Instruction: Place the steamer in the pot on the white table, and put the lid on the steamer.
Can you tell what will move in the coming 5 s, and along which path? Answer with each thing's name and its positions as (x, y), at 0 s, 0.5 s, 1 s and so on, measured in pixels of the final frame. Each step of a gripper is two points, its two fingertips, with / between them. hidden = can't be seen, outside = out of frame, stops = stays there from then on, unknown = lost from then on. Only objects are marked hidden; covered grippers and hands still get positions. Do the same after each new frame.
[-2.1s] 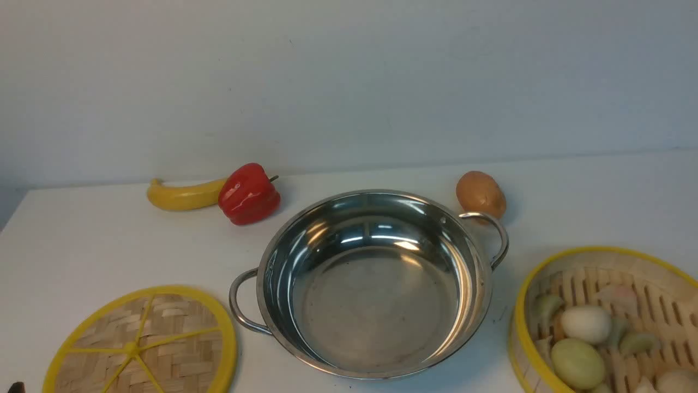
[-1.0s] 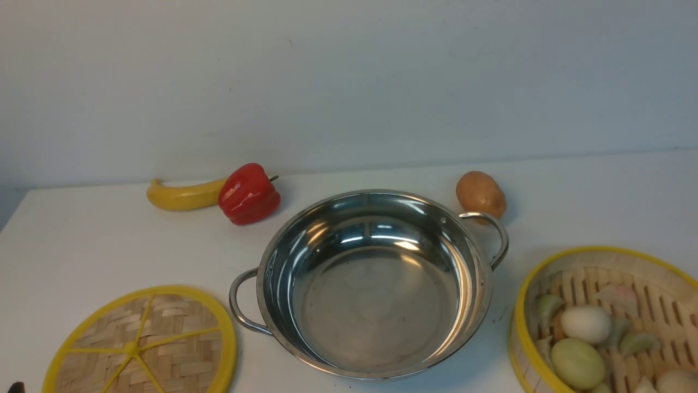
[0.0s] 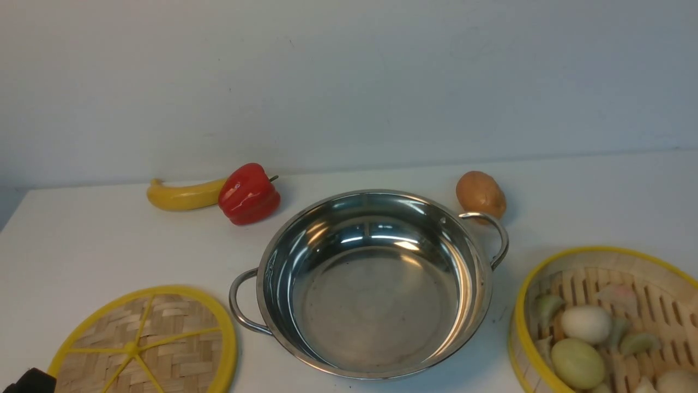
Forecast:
bamboo steamer basket with food: (614, 332) (614, 332) (614, 332) (614, 332) (614, 332) (614, 332) (614, 332) (623, 336) (651, 318) (596, 247) (466, 247)
robot's left gripper: (27, 392)/(41, 378) (8, 381)/(17, 366) outside (57, 329)/(86, 324) (75, 344)/(102, 340) (75, 343)/(102, 339) (75, 343)/(102, 339) (75, 343)/(102, 339) (75, 343)/(102, 339) (75, 342)/(103, 338) (80, 338)/(107, 333)
robot's right gripper: outside outside outside outside outside outside outside outside outside outside (486, 180)/(491, 180)

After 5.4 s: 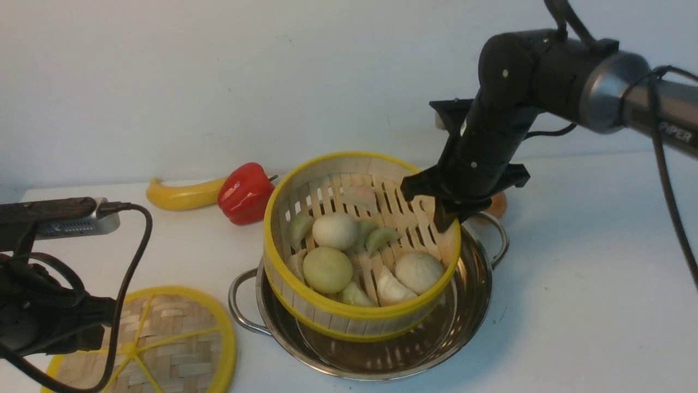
bamboo steamer basket with food: (362, 247) (371, 260) (373, 274) stops
woven yellow-rimmed lid: (138, 354) (138, 354) (138, 354) (138, 354) (138, 354) (138, 354) (138, 354) (138, 354) (138, 354) (152, 331) (178, 288)
robot's left gripper: (80, 337)/(107, 333) (80, 337)/(107, 332) (80, 336)/(107, 332) (80, 336)/(107, 331) (80, 336)/(107, 331) (80, 336)/(107, 331) (96, 322)/(122, 317) (122, 339)/(145, 333) (125, 334)/(148, 328) (131, 353)/(152, 348) (100, 370)/(114, 368)
robot's right gripper: (438, 229)/(442, 229) (445, 244)/(450, 243) (445, 255)/(449, 254) (446, 260)/(450, 259) (448, 259)/(452, 258) (434, 237)/(455, 233) (466, 156)/(495, 147) outside outside outside outside

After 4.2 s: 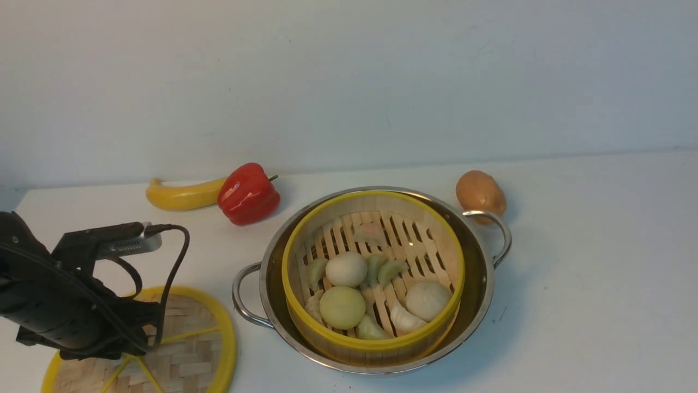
woven yellow-rimmed lid: (138, 354) (164, 311) (190, 267) (230, 236) (311, 239) (372, 242) (378, 245) (373, 260) (370, 268) stops
robot's left gripper: (128, 345)/(151, 340) (135, 352)/(147, 349) (50, 340)/(66, 337) (264, 198)/(277, 199) (372, 203)/(384, 206) (374, 212)/(387, 215) (382, 216)/(394, 218) (375, 237)/(387, 240) (374, 244)/(386, 247) (367, 242)/(379, 245) (375, 242)/(387, 245)

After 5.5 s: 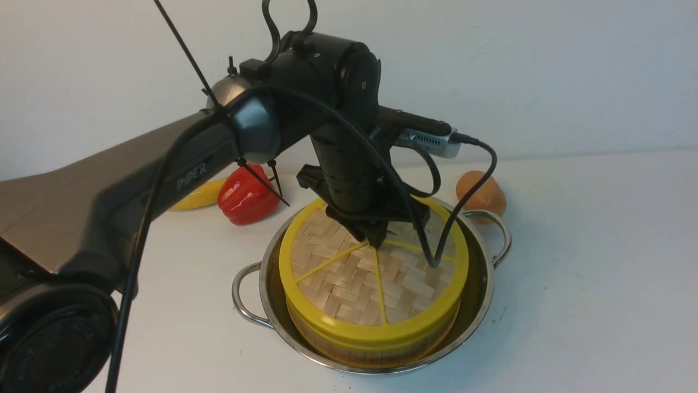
robot's left gripper: (378, 237)/(390, 240) (374, 240)/(386, 243) (378, 244)/(389, 247) (380, 244)/(392, 247) (385, 248)/(397, 251) (388, 248)/(399, 251) (388, 235)/(418, 245) (344, 112)/(360, 118) (111, 112)/(111, 112) (61, 282)/(61, 282) (54, 291)/(55, 292)

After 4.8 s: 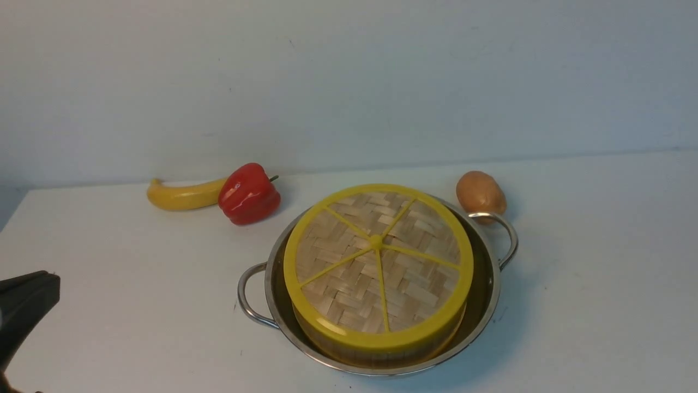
robot's left gripper: (55, 292)/(55, 292) outside outside outside outside outside stops

